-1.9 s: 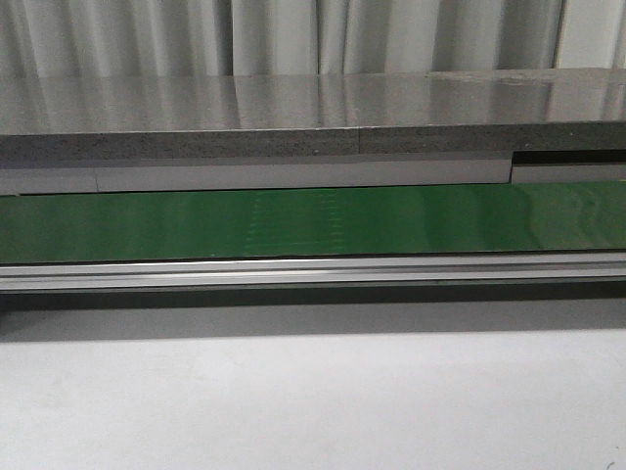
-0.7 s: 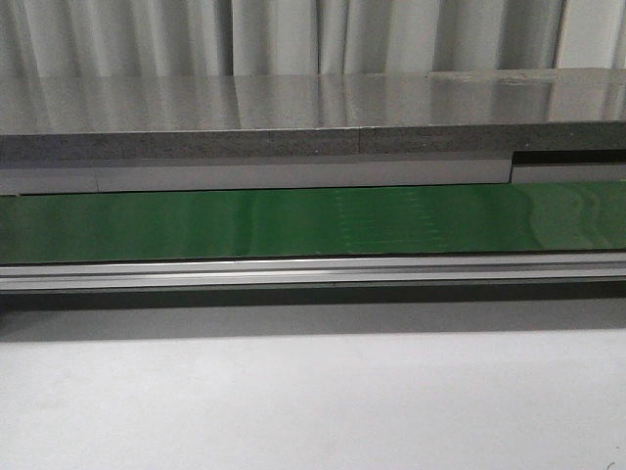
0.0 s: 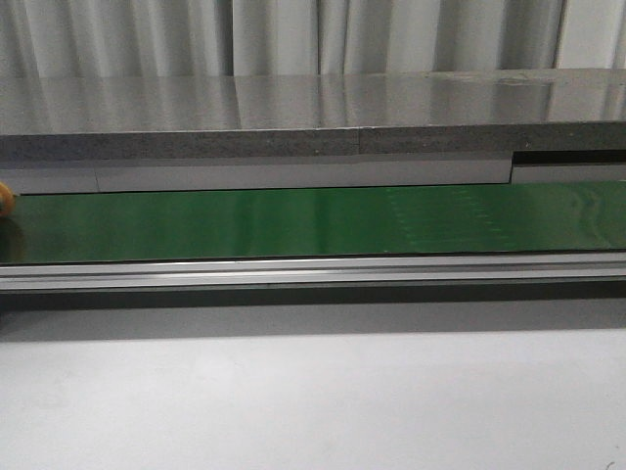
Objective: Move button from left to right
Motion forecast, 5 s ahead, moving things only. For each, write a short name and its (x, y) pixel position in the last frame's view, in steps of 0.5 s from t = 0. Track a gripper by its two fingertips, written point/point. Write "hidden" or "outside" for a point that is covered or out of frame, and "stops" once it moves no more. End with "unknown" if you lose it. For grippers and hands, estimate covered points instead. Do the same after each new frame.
black push button with yellow cap: (3, 203) (20, 212) (54, 214) (94, 213) (139, 212) (190, 211) (238, 209) (283, 209) (327, 208) (374, 207) (421, 205)
robot's right gripper: outside outside outside outside outside outside outside outside outside (465, 121)/(548, 123) (392, 183)/(463, 182)

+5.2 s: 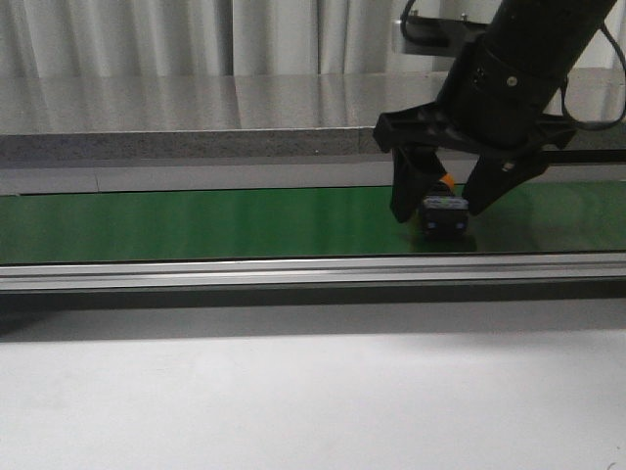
black push button with yellow cap: (439, 205) (526, 138) hidden hidden hidden hidden hidden hidden hidden hidden hidden
robot's right gripper: (399, 218)/(461, 214) (446, 179)/(490, 176) outside outside outside outside outside outside outside outside outside

